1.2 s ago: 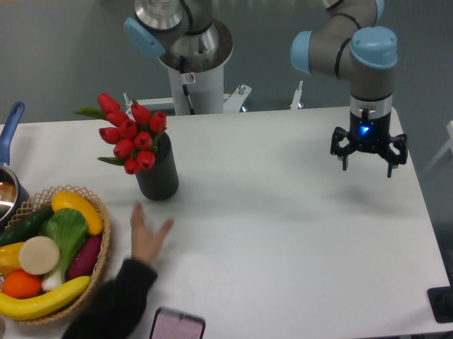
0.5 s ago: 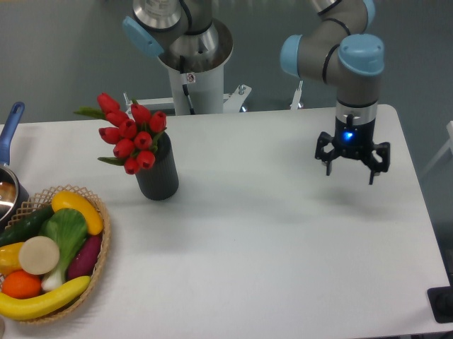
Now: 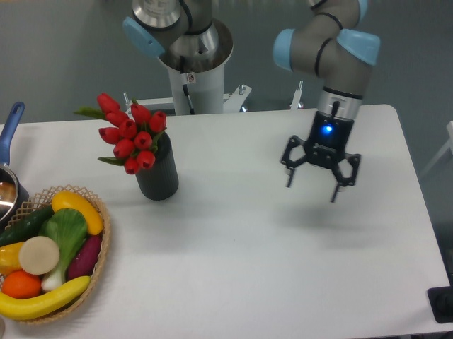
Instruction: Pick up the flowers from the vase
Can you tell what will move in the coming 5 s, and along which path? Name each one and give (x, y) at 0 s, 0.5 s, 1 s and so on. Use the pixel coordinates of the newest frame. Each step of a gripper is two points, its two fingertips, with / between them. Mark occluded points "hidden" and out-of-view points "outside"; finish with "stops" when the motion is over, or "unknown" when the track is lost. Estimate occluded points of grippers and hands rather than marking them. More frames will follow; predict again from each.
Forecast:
red tulip bouquet: (133, 138) (133, 138) (133, 138) (133, 138) (133, 138) (132, 140) (131, 141) (133, 134) (138, 118) (151, 98) (187, 91)
gripper: (338, 200)/(297, 187) (260, 172)/(222, 152) (227, 148)/(189, 129) (194, 139)/(161, 120) (167, 143)/(137, 119) (153, 151)/(133, 132) (143, 144)/(143, 144) (139, 132)/(139, 132) (144, 122)/(144, 122) (152, 103)/(152, 103) (185, 80)/(185, 80)

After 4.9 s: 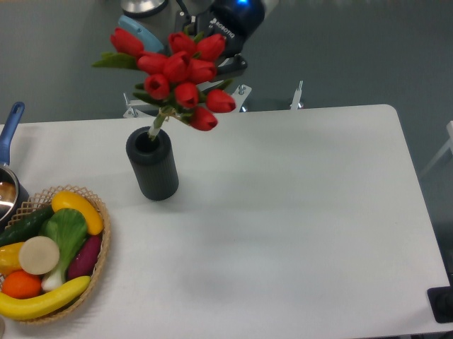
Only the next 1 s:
red tulip bouquet: (173, 78) (239, 135) (306, 192)
gripper: (176, 82)/(176, 82) (245, 113)/(245, 113) (315, 177)/(315, 177)

